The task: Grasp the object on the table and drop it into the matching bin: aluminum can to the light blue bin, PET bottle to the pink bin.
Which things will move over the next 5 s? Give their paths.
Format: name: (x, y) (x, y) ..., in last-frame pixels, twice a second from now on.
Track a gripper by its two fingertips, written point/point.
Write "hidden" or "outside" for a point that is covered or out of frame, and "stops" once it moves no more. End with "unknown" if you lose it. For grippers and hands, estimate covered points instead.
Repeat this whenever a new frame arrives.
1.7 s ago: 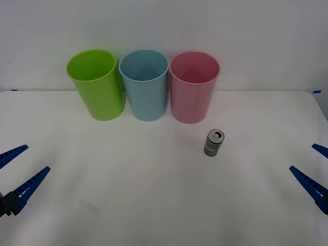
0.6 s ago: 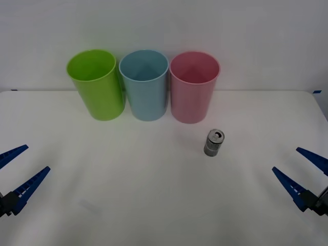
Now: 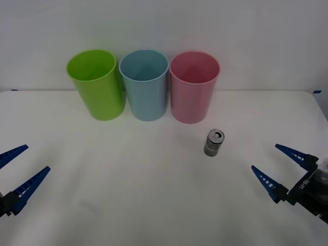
aluminum can: (214, 142) (214, 142) (214, 142) (214, 142) (214, 142) (214, 142) (214, 142) (212, 141) (210, 139) (212, 131) (218, 113)
robot's right gripper: (255, 165)/(277, 146) (239, 162)/(259, 145) (222, 156)/(242, 140) (210, 152)/(230, 137) (201, 148)/(222, 133) (196, 145)/(217, 131) (195, 144)/(216, 130) (202, 138)/(207, 135) (203, 136)/(205, 135) (204, 125)/(205, 124) (208, 107)/(209, 106)

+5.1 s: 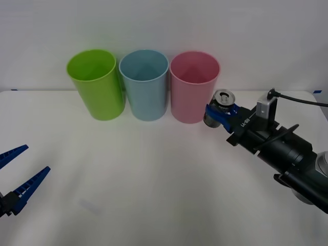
aluminum can: (219, 108) (225, 88) (201, 57) (174, 37) (155, 31) (141, 33) (137, 32) hidden hidden hidden hidden
robot's right gripper: (210, 101)/(211, 100) (215, 81)/(216, 80) (190, 50)/(191, 49) (165, 27)/(166, 26) (136, 25)/(138, 24) (126, 29)/(128, 28) (128, 28)/(130, 27) (120, 32)/(142, 18) (130, 30)/(153, 15) (150, 41)/(171, 23) (175, 59)/(196, 39)

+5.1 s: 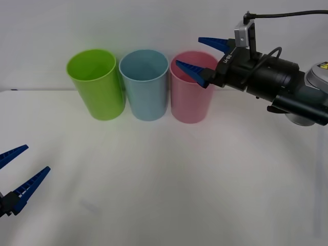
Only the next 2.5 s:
robot's right gripper: (178, 61)/(199, 41) (207, 89)/(228, 66) (233, 119)/(254, 95) (265, 152)/(285, 126) (289, 181)/(309, 154) (294, 193)/(314, 167)

